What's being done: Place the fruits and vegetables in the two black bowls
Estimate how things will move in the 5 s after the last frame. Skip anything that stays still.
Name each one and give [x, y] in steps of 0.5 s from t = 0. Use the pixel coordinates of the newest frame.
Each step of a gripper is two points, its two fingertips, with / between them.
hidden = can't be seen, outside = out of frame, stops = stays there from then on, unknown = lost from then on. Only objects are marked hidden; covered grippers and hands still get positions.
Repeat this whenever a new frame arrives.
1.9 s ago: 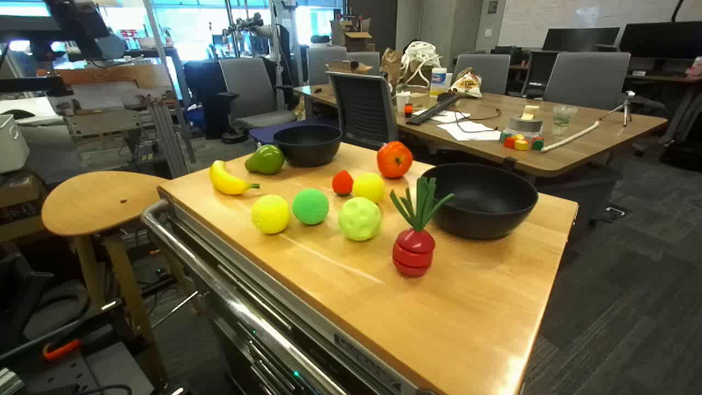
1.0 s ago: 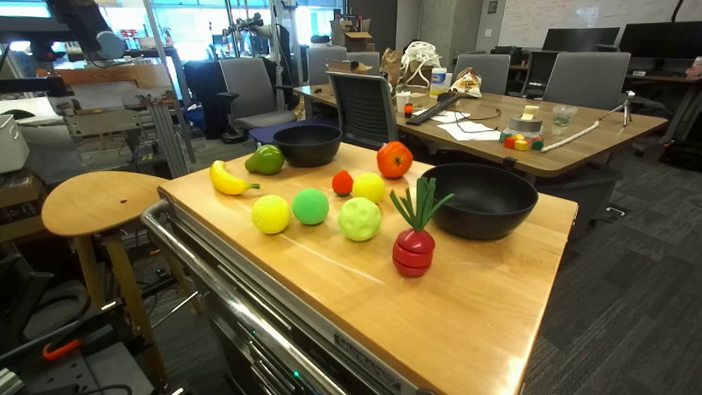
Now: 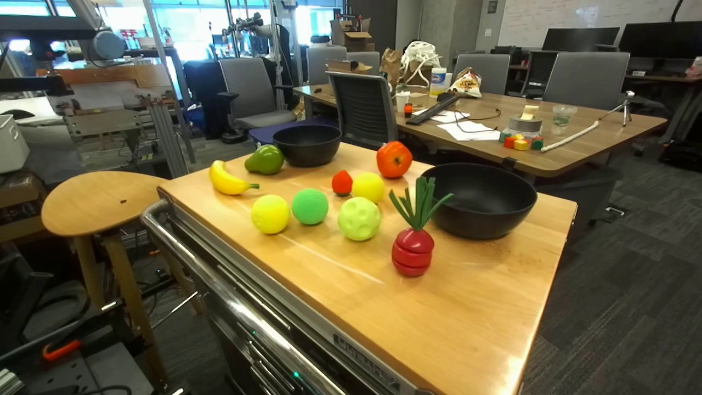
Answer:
green pear: [265, 160] [265, 160] [265, 160] [265, 160] [265, 160] [265, 160] [265, 160] [264, 161] [243, 119] [270, 67] [304, 102]
gripper: outside outside [225, 7]/[212, 7] [241, 42]/[228, 38] [266, 116]/[249, 107] [273, 149]/[253, 143] [280, 159]/[259, 153] [280, 170]/[264, 165] [261, 135]/[245, 129] [288, 60]/[270, 55] [322, 109]/[306, 105]

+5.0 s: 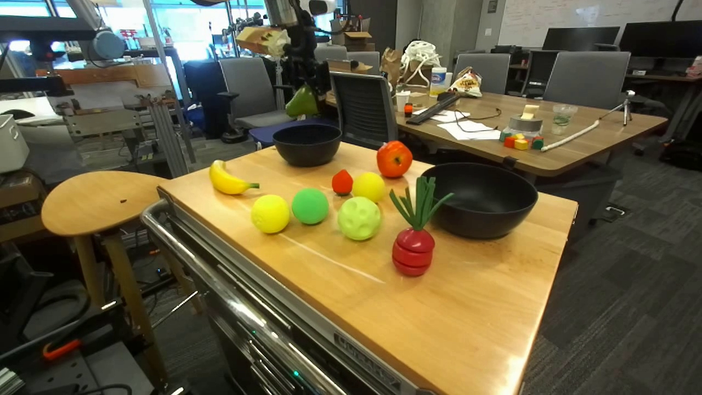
green pear: [304, 102] [323, 133] [319, 137] [313, 139] stops
red bell pepper: [394, 159] [394, 159] [394, 159] [394, 159] [394, 159] [394, 159] [394, 159] [395, 161] [421, 146] [467, 117] [492, 121]
gripper: [322, 109]/[306, 105] [326, 121]/[306, 114] [345, 111]/[324, 102] [386, 82]/[367, 69] [385, 95]/[366, 81] [392, 133]/[374, 119] [403, 152]/[387, 139] [413, 169]/[400, 157] [412, 162]/[401, 151] [472, 105]/[458, 92] [519, 138]/[502, 119]

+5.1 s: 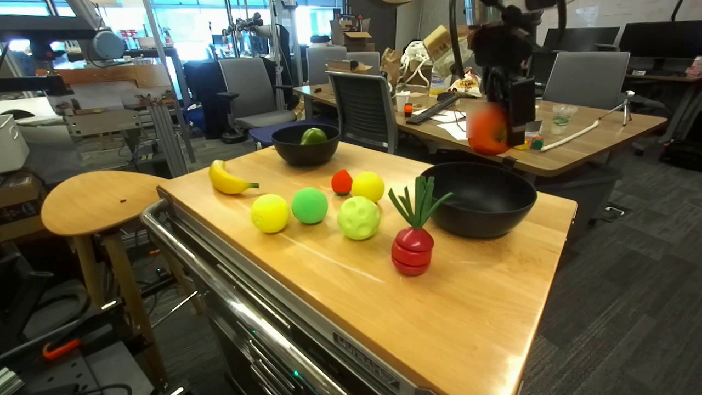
red bell pepper: [491, 128] [467, 146] [470, 169] [472, 179] [478, 180] [486, 181] stops
yellow lemon: [369, 188] [369, 188] [369, 188] [369, 188] [366, 189] [372, 188] [384, 184] [396, 180] stops
gripper: [516, 145]/[499, 125] [488, 171]/[469, 149] [486, 147]/[461, 128] [451, 150]/[426, 131] [378, 182]/[357, 160] [373, 202]/[354, 182] [368, 207]/[361, 199] [380, 186]/[362, 169] [401, 156]/[381, 139] [410, 171]/[393, 156] [412, 195]/[395, 178]

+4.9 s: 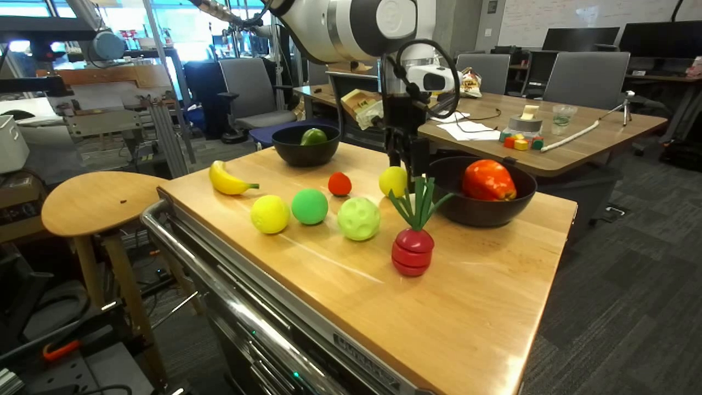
yellow lemon: [395, 181] [396, 180] [407, 154] [439, 154] [468, 171] [485, 201] stops
bumpy light green fruit: [359, 218] [359, 218] [359, 218] [359, 218] [359, 218] [359, 218] [357, 220] [353, 223] [353, 226] [352, 224] [345, 198]
gripper: [413, 193]/[396, 176] [406, 198]/[391, 183] [418, 172]/[408, 163] [469, 153]/[457, 143] [464, 169]/[446, 151] [416, 147]/[397, 129] [377, 196]/[365, 171] [367, 217]/[355, 189] [374, 204]/[355, 178] [371, 212]/[352, 190] [364, 242]/[348, 220]

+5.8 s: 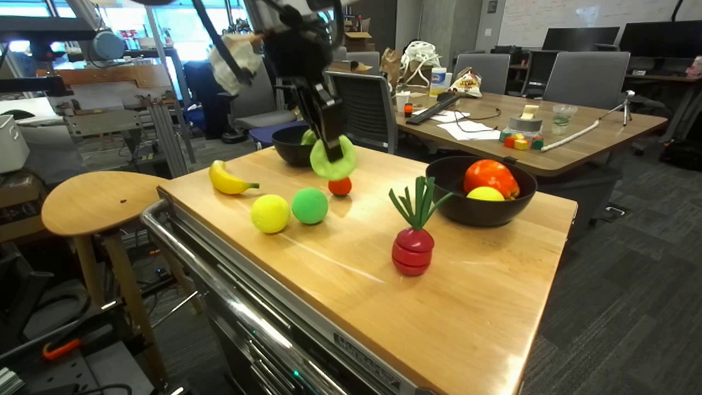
bumpy light green fruit: [333, 157] [312, 124] [295, 105] [292, 129] [294, 148] [293, 147] [293, 147] [294, 147] hidden hidden [294, 147]
red strawberry: [340, 184] [340, 184] [340, 184] [340, 184] [340, 184] [340, 184] [340, 184] [339, 184] [322, 180] [313, 177] [315, 176]
gripper: [336, 159]/[328, 152] [296, 99]/[292, 97] [292, 109]/[288, 109] [314, 103]/[292, 98] [366, 124]/[333, 120] [394, 121]/[351, 130] [400, 151]/[361, 153] [391, 177]/[354, 173] [363, 182]/[332, 169] [352, 189]/[323, 173] [343, 160]/[315, 145]

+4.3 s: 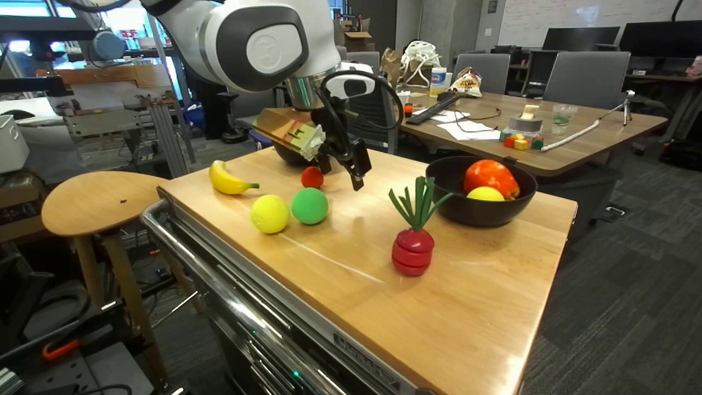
red strawberry: [313, 178] [314, 176] [317, 177] [329, 168] [347, 152] [395, 120] [447, 121] [454, 164] [451, 196] stops
gripper: [357, 187]/[327, 173] [348, 170]/[320, 155] [342, 171]/[313, 158] [339, 192]/[312, 182] [329, 191]/[313, 185] [415, 125]/[393, 126] [468, 139]/[444, 138] [473, 156]/[441, 157] [447, 145]/[402, 149] [408, 197]/[360, 192] [408, 198]/[359, 194]

